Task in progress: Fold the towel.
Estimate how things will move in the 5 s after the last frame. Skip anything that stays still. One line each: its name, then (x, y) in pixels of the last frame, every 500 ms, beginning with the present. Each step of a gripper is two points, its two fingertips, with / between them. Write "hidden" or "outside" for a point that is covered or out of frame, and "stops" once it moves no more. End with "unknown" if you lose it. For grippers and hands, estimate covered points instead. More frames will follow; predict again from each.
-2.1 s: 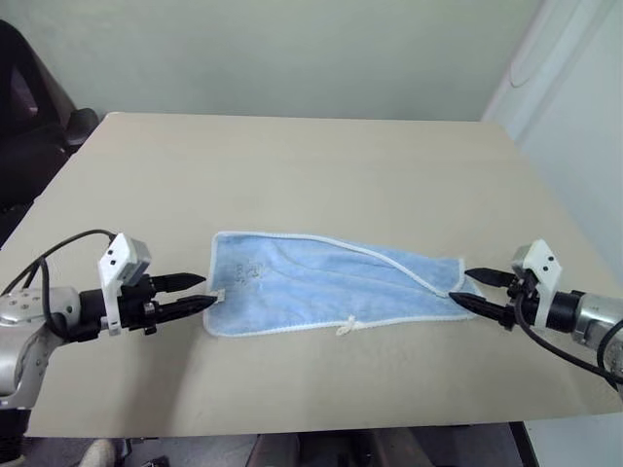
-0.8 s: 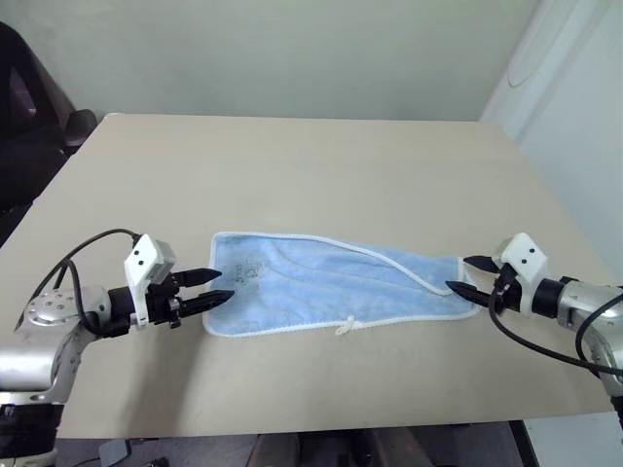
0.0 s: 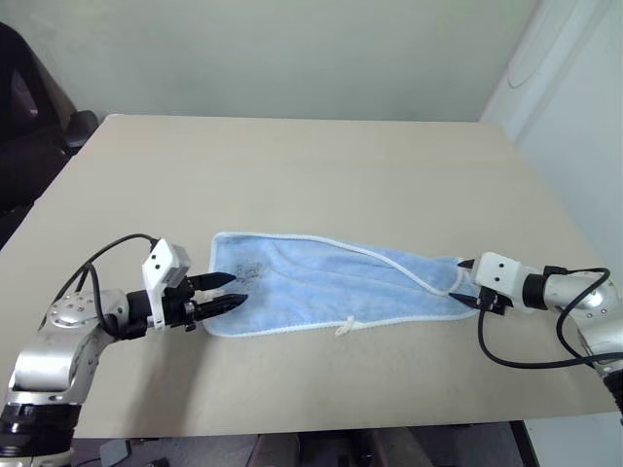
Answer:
light blue towel: (329, 283) (329, 283) (329, 281) (329, 281) (329, 281) (331, 281) (333, 280) (344, 241) (356, 195) (348, 224) (343, 255)
left gripper: (237, 277)/(248, 297) (237, 276)/(250, 295) (237, 279)/(249, 298) (226, 235)/(240, 254) (229, 203)/(244, 234) (234, 219)/(243, 238) (240, 234)/(244, 239) (230, 181)/(233, 185) (209, 139)/(213, 143) (193, 190)/(197, 193) (189, 234)/(193, 237)
right gripper: (458, 265)/(449, 294) (448, 262)/(441, 292) (442, 271)/(439, 276) (439, 278)/(436, 283) (437, 272)/(434, 277) (436, 277)/(433, 281) (435, 279)/(432, 284) (472, 221)/(468, 226) (513, 182)/(508, 186) (514, 223)/(509, 228) (512, 264)/(506, 270)

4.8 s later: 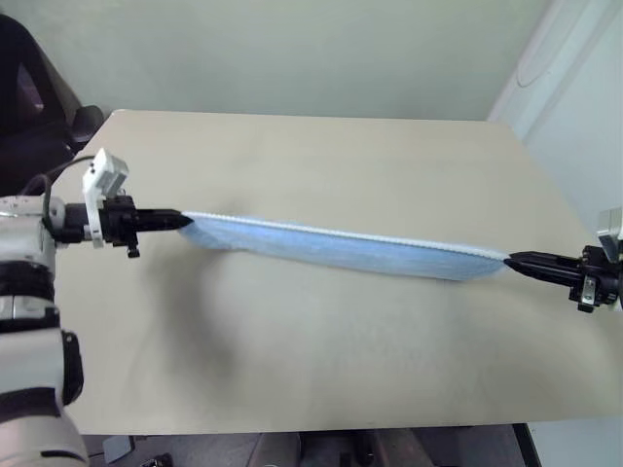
light blue towel: (343, 247) (343, 263) (345, 263) (347, 264) (347, 264) (347, 264) (347, 264) (347, 264) (347, 264) (344, 263) (340, 262)
left gripper: (190, 218)/(194, 221) (191, 248)/(196, 251) (208, 232)/(212, 235) (221, 222)/(227, 226) (207, 208)/(225, 220) (193, 194)/(222, 213) (207, 207)/(230, 234) (227, 221)/(245, 249) (248, 229)/(266, 257) (263, 236)/(280, 263) (268, 238)/(285, 266)
right gripper: (509, 255)/(503, 261) (510, 272)/(505, 278) (488, 263)/(484, 269) (474, 252)/(469, 257) (484, 247)/(473, 259) (494, 241)/(477, 260) (482, 257)/(465, 283) (464, 276)/(449, 300) (464, 293)/(461, 305) (458, 298)/(465, 308) (448, 286)/(457, 304)

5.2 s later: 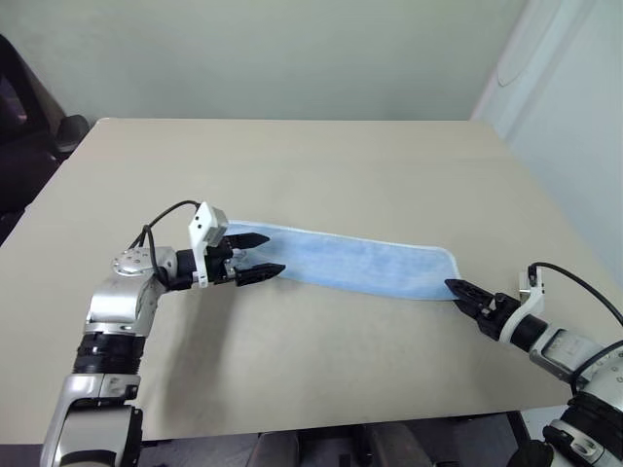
light blue towel: (340, 262) (343, 261) (337, 256) (320, 255) (310, 255) (308, 256) stops
left gripper: (270, 238)/(286, 267) (272, 238)/(287, 267) (264, 238)/(281, 266) (265, 238)/(283, 265) (267, 238)/(285, 264) (266, 233)/(284, 259) (264, 228)/(283, 254) (254, 223)/(264, 247) (235, 218)/(222, 239) (223, 226)/(206, 261) (233, 243)/(214, 267)
right gripper: (445, 281)/(454, 302) (455, 284)/(460, 293) (434, 250)/(437, 255) (373, 246)/(377, 249) (346, 249)/(349, 252) (356, 252)/(357, 255) (366, 256)/(366, 259) (368, 252)/(367, 255) (366, 238)/(364, 241) stops

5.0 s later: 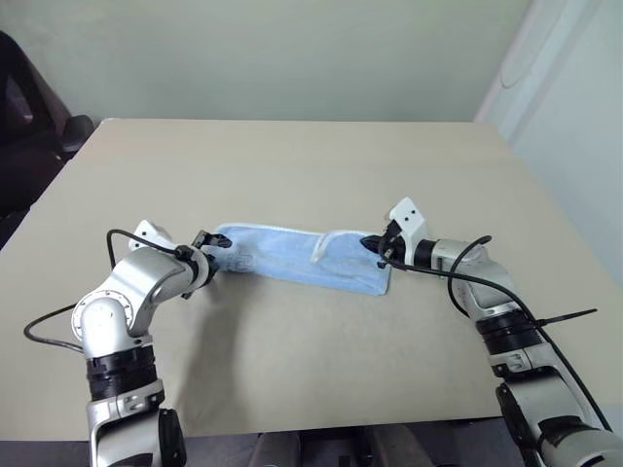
light blue towel: (304, 258) (306, 258) (312, 259) (327, 248) (347, 254) (360, 258) (361, 261) stops
left gripper: (233, 243)/(214, 267) (237, 227)/(223, 253) (237, 245)/(235, 251) (277, 192)/(279, 197) (343, 231)/(336, 229) (393, 268)/(377, 255) (385, 260)/(371, 250) (356, 257)/(353, 257) (332, 235)/(334, 238) (309, 187)/(309, 190) (286, 219)/(286, 222)
right gripper: (361, 238)/(360, 241) (364, 240)/(362, 243) (367, 238)/(365, 241) (388, 229)/(386, 232) (412, 225)/(410, 228) (430, 225)/(428, 228) (415, 236)/(413, 239) (385, 254)/(383, 257) (384, 257)/(379, 261) (411, 232)/(399, 242) (415, 246)/(400, 266)

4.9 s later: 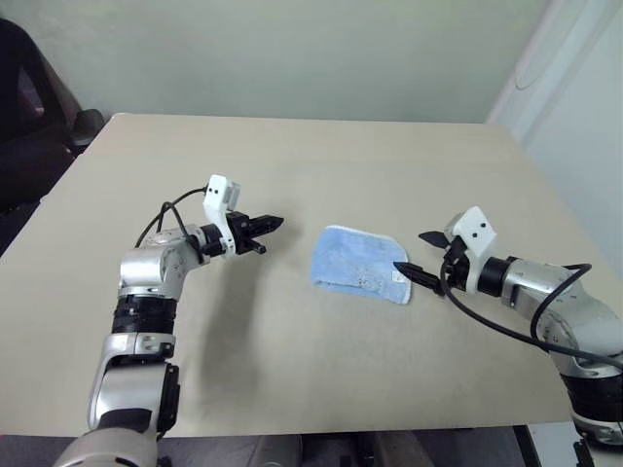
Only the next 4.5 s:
light blue towel: (360, 265) (357, 264) (350, 263) (345, 263) (357, 255) (435, 217) (502, 246) (509, 253) (511, 261) (511, 261)
left gripper: (283, 219)/(283, 222) (292, 220)/(292, 223) (295, 222)/(295, 225) (297, 226)/(297, 229) (300, 230)/(300, 233) (306, 235)/(306, 238) (319, 239)/(319, 242) (326, 240)/(326, 243) (316, 234)/(316, 237) (265, 189)/(266, 192)
right gripper: (419, 235)/(393, 263) (407, 266)/(412, 272) (391, 264)/(397, 271) (361, 266)/(369, 273) (370, 259)/(376, 264) (445, 215)/(450, 222) (511, 254)/(514, 260) (517, 249)/(523, 267) (572, 267)/(578, 286) (540, 201)/(494, 212)

